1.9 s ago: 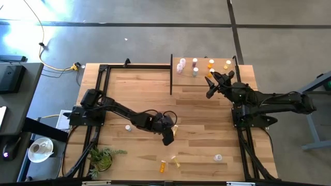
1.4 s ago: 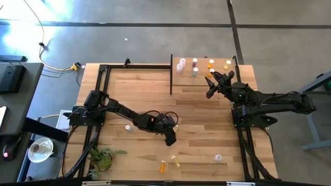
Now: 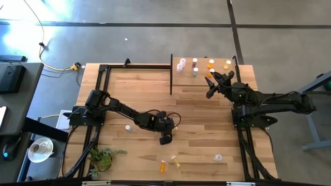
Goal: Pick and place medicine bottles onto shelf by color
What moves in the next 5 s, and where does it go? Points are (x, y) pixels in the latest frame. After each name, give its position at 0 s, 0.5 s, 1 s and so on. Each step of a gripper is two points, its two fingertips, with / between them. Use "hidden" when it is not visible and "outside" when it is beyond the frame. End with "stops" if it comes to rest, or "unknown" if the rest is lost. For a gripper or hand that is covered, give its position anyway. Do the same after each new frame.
yellow pill bottle with white cap: (174, 130) (180, 127) (189, 122) (196, 116) (197, 108) (197, 104) (198, 104) (199, 101) (206, 87) (222, 75) (227, 71)
robot's left gripper: (170, 128)/(170, 130) (176, 126)/(176, 129) (188, 122)/(188, 125) (195, 117)/(195, 120) (197, 107)/(197, 110) (196, 105)/(197, 108) (196, 105)/(197, 108) (194, 105)/(195, 111) (188, 99)/(189, 106) (177, 90)/(177, 98) (170, 89)/(171, 96)
robot's right gripper: (205, 77)/(210, 72) (200, 87)/(203, 81) (202, 99)/(202, 93) (204, 107)/(203, 100) (202, 109)/(200, 102) (199, 107)/(198, 101) (198, 106)/(198, 102) (199, 102)/(199, 99) (207, 88)/(208, 85) (219, 73)/(222, 70) (228, 73)/(231, 71)

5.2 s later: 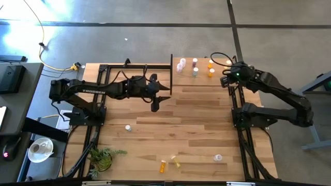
robot's right gripper: (228, 74)/(231, 72) (226, 74)/(229, 73) (226, 73)/(229, 72) (224, 74)/(230, 72) (224, 73)/(230, 71) (224, 75)/(230, 73) (226, 81)/(232, 79) (226, 82)/(232, 80) (224, 83)/(230, 81) stops

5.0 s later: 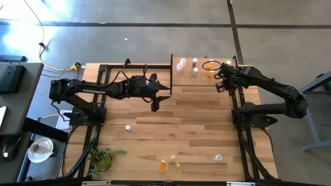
yellow pill bottle with white cap: (223, 77) (225, 78) (226, 86) (213, 95) (200, 104) (191, 114) (186, 119) (185, 119) (183, 119) (182, 124) (181, 122)
robot's left gripper: (170, 89)/(170, 97) (170, 89)/(170, 97) (169, 91)/(170, 98) (168, 97)/(168, 103) (166, 99)/(167, 105) (172, 108)/(172, 113) (177, 115)/(176, 120) (180, 117)/(179, 122) (179, 120)/(178, 125) (179, 120)/(179, 124) (176, 119)/(175, 123)
robot's right gripper: (226, 85)/(230, 83) (228, 84)/(231, 83) (225, 92)/(228, 90) (215, 100)/(216, 98) (201, 109)/(202, 105) (195, 118)/(195, 115) (188, 124)/(187, 121) (187, 123)/(186, 120) (185, 121)/(184, 118) (183, 117)/(183, 114) (186, 116)/(186, 113)

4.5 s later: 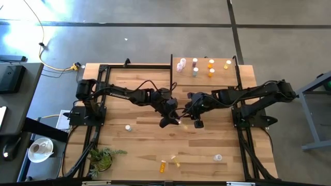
yellow pill bottle with white cap: (182, 124) (181, 122) (180, 120) (179, 118) (179, 118) (179, 118) (179, 117) (180, 105) (177, 98) (176, 95) (175, 94)
robot's left gripper: (179, 120)/(179, 124) (176, 119)/(175, 123) (164, 107)/(165, 111) (158, 106)/(158, 110) (158, 107)/(158, 110) (158, 107)/(158, 110) (158, 107)/(158, 110) (162, 104)/(163, 110) (171, 95)/(171, 102) (175, 95)/(175, 102) (180, 90)/(180, 98)
robot's right gripper: (183, 117)/(183, 114) (186, 116)/(186, 113) (184, 111)/(185, 104) (179, 114)/(179, 108) (178, 118)/(178, 112) (178, 118)/(179, 115) (179, 117)/(180, 115) (180, 107)/(180, 104) (178, 99)/(178, 96) (176, 95)/(176, 92) (176, 94)/(176, 91)

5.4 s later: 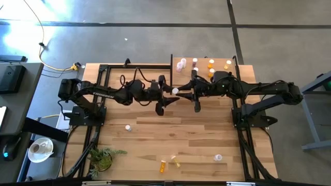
yellow pill bottle with white cap: (175, 93) (175, 92) (176, 96) (177, 100) (181, 108) (187, 109) (187, 107) (188, 105) (190, 102) (194, 97) (209, 88)
robot's left gripper: (180, 91)/(180, 98) (180, 93)/(180, 96) (180, 94)/(180, 97) (178, 101)/(178, 104) (182, 108)/(182, 111) (188, 109)/(188, 112) (188, 106)/(189, 109) (188, 105)/(189, 107) (188, 103)/(189, 109) (185, 98)/(186, 105) (180, 97)/(181, 104)
robot's right gripper: (176, 94)/(176, 90) (176, 94)/(176, 90) (177, 96)/(177, 89) (187, 101)/(188, 93) (186, 105)/(186, 97) (187, 109)/(186, 101) (188, 109)/(188, 101) (188, 106)/(188, 103) (188, 106)/(188, 103) (195, 97)/(195, 94) (213, 83)/(215, 80)

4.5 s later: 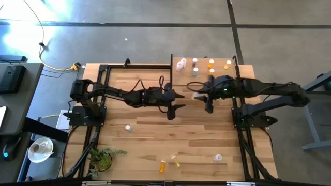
yellow pill bottle with white cap: (194, 97) (209, 88) (224, 79) (230, 75) (230, 75) (228, 75) stops
robot's left gripper: (185, 98)/(186, 105) (180, 97)/(181, 104) (179, 98)/(180, 105) (179, 98)/(180, 105) (179, 98)/(180, 105) (179, 98)/(180, 105) (179, 98)/(180, 105) (179, 98)/(180, 105) (175, 99)/(175, 106) (164, 105)/(165, 113) (162, 82)/(165, 89)
robot's right gripper: (195, 97)/(195, 94) (213, 83)/(215, 80) (227, 75)/(230, 74) (229, 74)/(232, 73) (225, 74)/(229, 74) (226, 73)/(229, 73) (225, 73)/(230, 72) (226, 72)/(231, 71) (222, 73)/(226, 72) (213, 83)/(216, 81) (207, 89)/(209, 85)

